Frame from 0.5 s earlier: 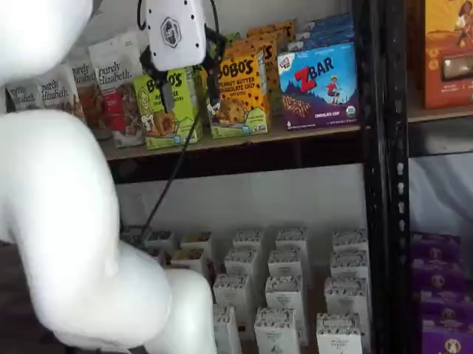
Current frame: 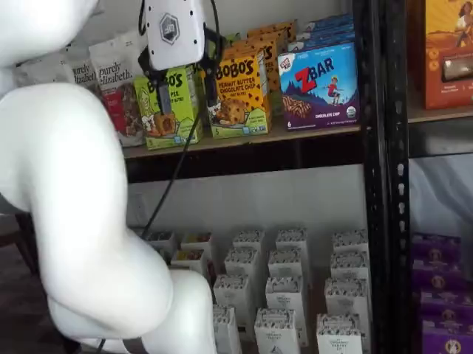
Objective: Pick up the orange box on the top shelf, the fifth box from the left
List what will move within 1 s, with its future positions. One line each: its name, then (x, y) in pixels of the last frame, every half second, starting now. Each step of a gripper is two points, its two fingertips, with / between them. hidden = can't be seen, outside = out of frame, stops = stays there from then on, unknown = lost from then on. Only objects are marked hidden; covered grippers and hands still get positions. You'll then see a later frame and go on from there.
gripper: (170, 110)/(212, 103) (178, 107)/(219, 99) (191, 92)/(229, 82)

